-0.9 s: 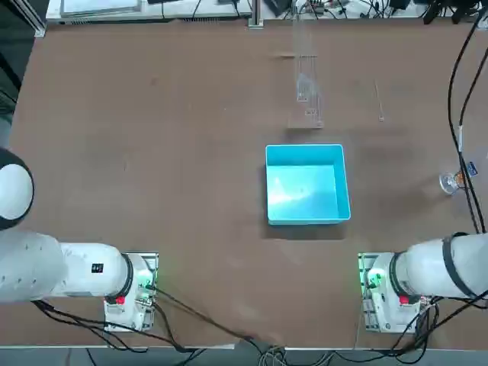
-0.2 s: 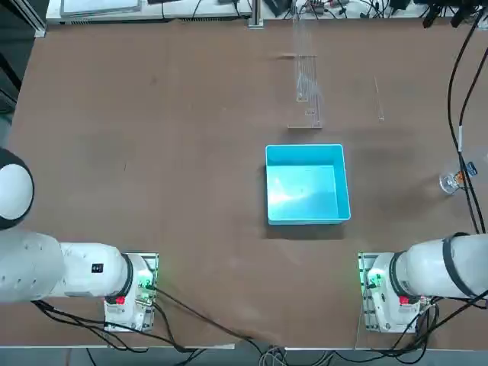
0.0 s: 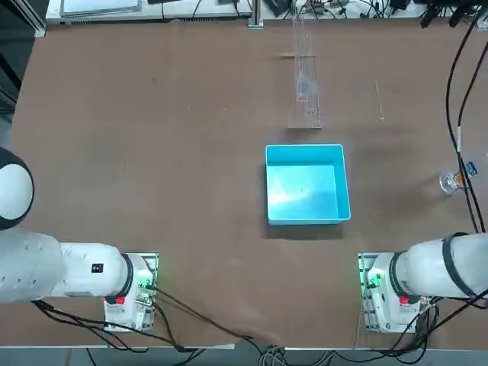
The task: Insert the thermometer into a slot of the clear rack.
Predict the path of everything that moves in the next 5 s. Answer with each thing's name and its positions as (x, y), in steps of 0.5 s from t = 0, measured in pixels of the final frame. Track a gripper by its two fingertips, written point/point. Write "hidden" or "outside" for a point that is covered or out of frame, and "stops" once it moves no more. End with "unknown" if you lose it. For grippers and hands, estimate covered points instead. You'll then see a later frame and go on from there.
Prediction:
thin glass thermometer: (379, 100) (379, 100) (379, 100) (379, 100) (379, 100) (379, 100) (379, 100) (379, 99) (378, 94) (376, 77) (364, 65)
right black gripper: (423, 27)/(452, 27) (403, 50)/(427, 50) (384, 77)/(404, 77) (374, 91)/(392, 90) (372, 97)/(389, 95) (371, 99)/(385, 98) (370, 102)/(382, 101) (372, 101)/(379, 101) (373, 96)/(378, 96) (371, 78)/(376, 78) (359, 64)/(365, 64)

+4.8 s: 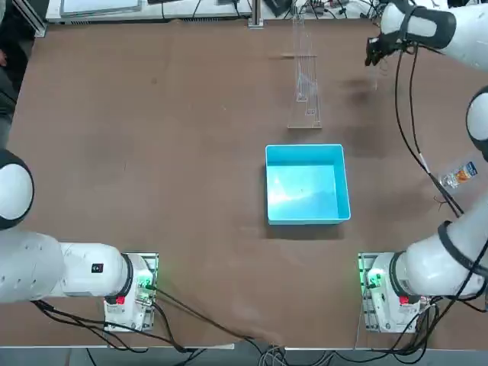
thin glass thermometer: (374, 66) (355, 65) (337, 64) (318, 63) (316, 67) (313, 72) (313, 75) stops
right black gripper: (368, 65)/(374, 65) (350, 63)/(356, 64) (332, 62)/(339, 62) (315, 60)/(321, 61) (312, 64)/(318, 65) (310, 68)/(316, 69) (308, 66)/(320, 69) (308, 63)/(324, 67) (323, 55)/(339, 59) (355, 43)/(376, 44) (388, 33)/(414, 32)

